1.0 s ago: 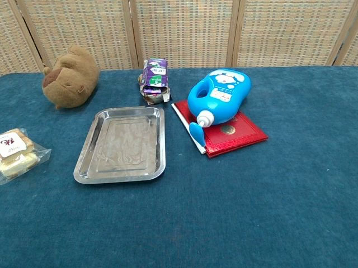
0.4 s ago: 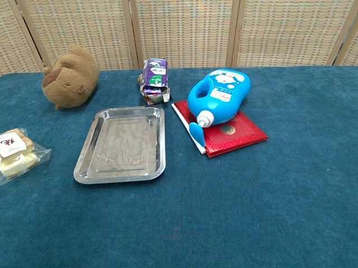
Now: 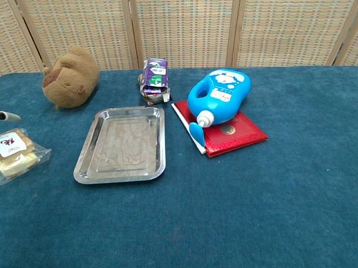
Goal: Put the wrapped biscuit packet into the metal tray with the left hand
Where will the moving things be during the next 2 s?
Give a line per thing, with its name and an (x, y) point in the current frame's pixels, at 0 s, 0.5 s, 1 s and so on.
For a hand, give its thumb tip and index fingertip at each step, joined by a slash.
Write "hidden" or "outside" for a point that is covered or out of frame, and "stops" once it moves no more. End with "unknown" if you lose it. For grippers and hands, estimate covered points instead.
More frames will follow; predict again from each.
wrapped biscuit packet: (16, 153) (16, 132) (59, 109) (106, 118) (118, 135)
left robot hand: (0, 156)/(20, 118) (6, 142)/(21, 111) (54, 121)/(66, 92) (104, 129)/(114, 102) (101, 119)/(116, 75)

